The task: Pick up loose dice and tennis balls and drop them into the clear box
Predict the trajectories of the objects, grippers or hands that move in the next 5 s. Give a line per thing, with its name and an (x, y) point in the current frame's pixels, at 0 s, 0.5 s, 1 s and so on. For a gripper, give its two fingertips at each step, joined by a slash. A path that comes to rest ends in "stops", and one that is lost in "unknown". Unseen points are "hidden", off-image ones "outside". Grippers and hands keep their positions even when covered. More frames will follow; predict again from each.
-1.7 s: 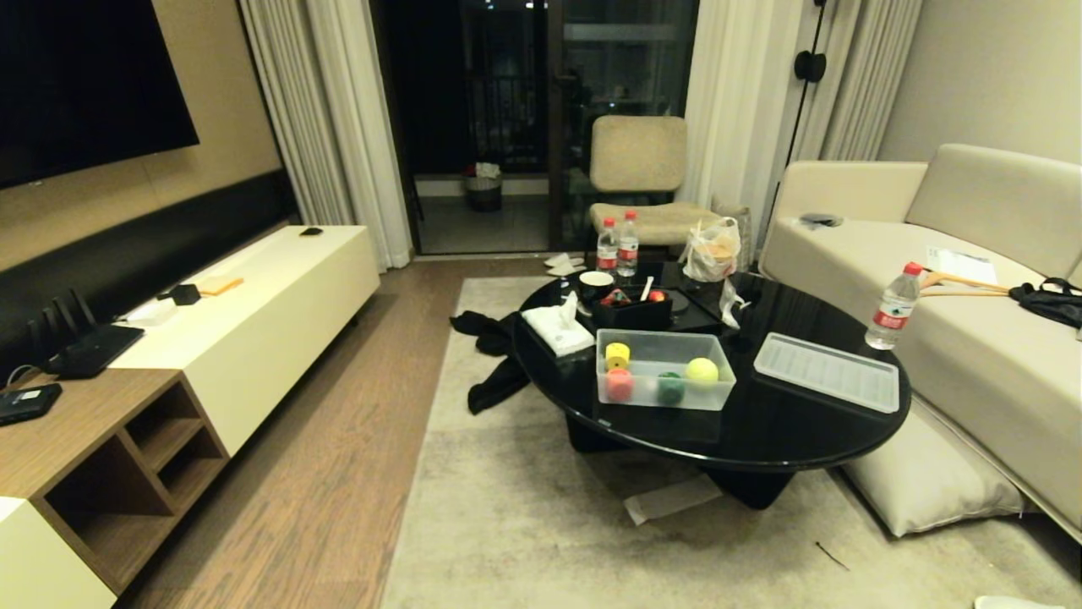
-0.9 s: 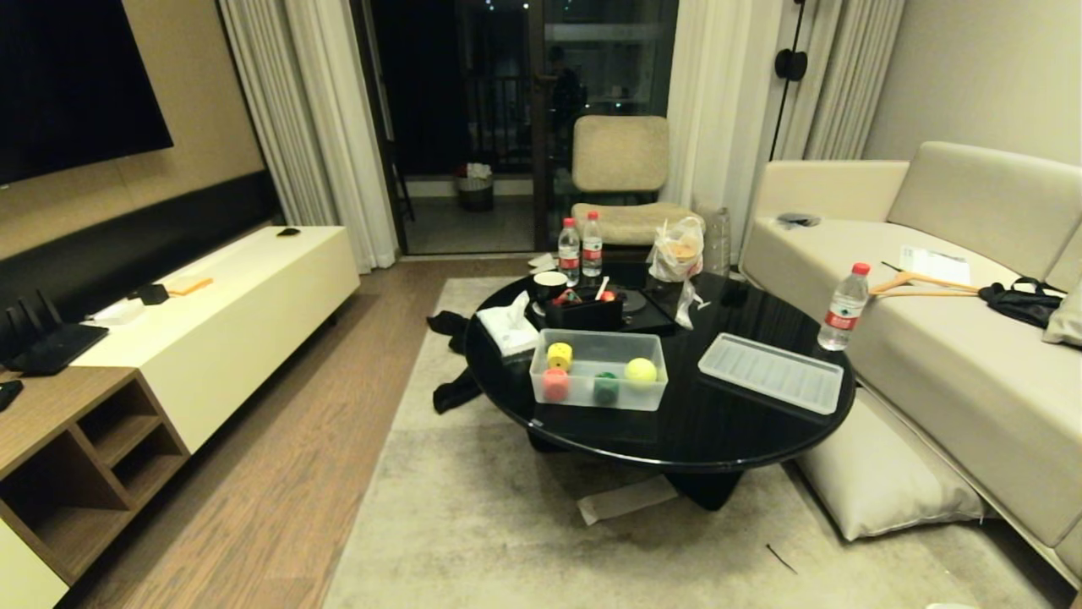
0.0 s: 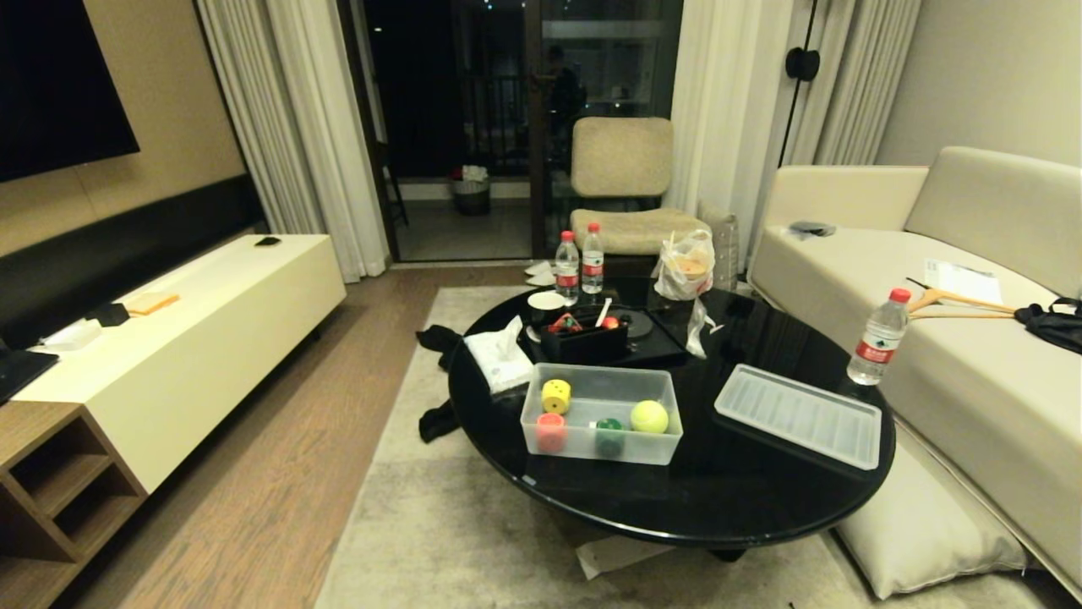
yellow-green tennis ball: hidden hidden hidden hidden (136, 182) (440, 286) (516, 371) (533, 404) hidden hidden hidden
left gripper: outside outside outside outside (149, 170)/(204, 167) (434, 276)/(479, 286) (507, 363)/(546, 378) (521, 398)/(561, 412) (522, 400)/(569, 417) (523, 401)/(577, 421) (502, 389)/(562, 409)

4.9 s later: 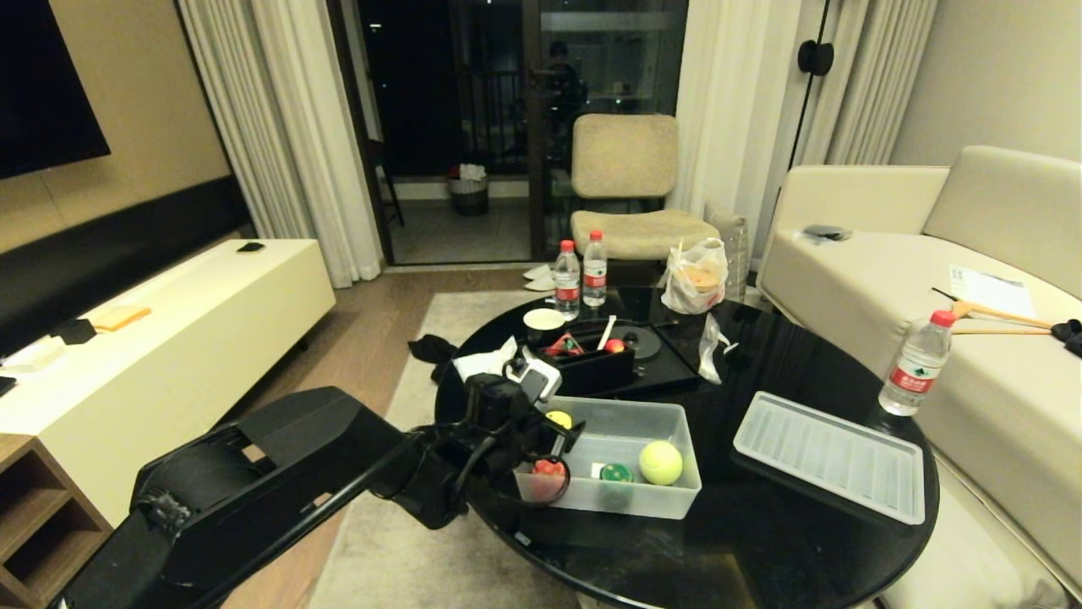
left gripper: (524, 403)/(583, 425) (442, 352)/(505, 368) (361, 301)/(426, 310) (176, 347)/(242, 344) outside outside outside outside outside outside outside

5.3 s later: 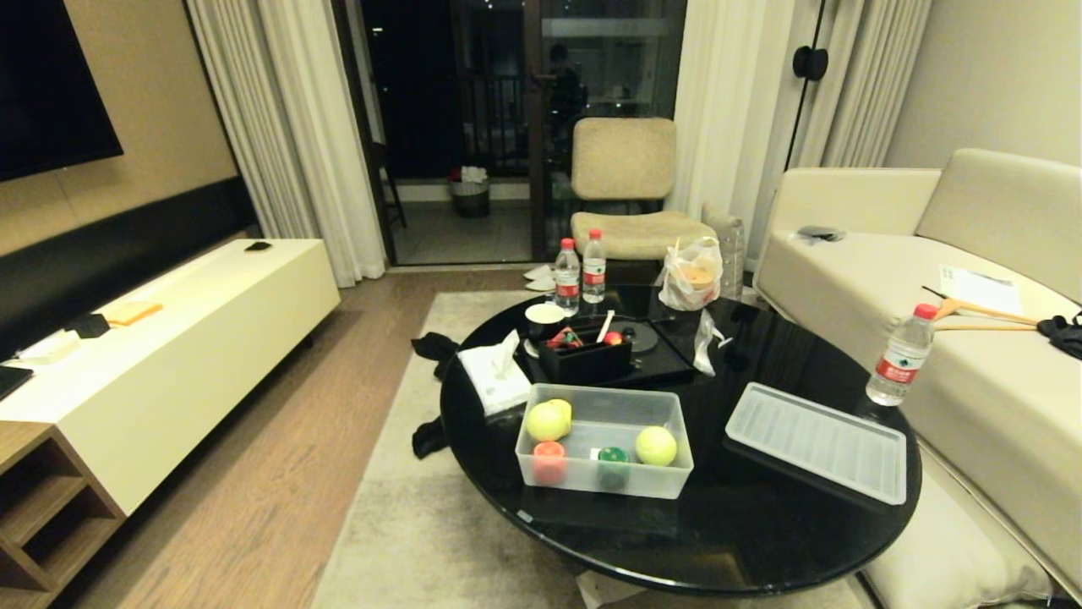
yellow-green tennis ball: (546, 421) (546, 400) (546, 379) (546, 370) (546, 370) (546, 370) (559, 372) (616, 380) (720, 398) (754, 393) (763, 380)

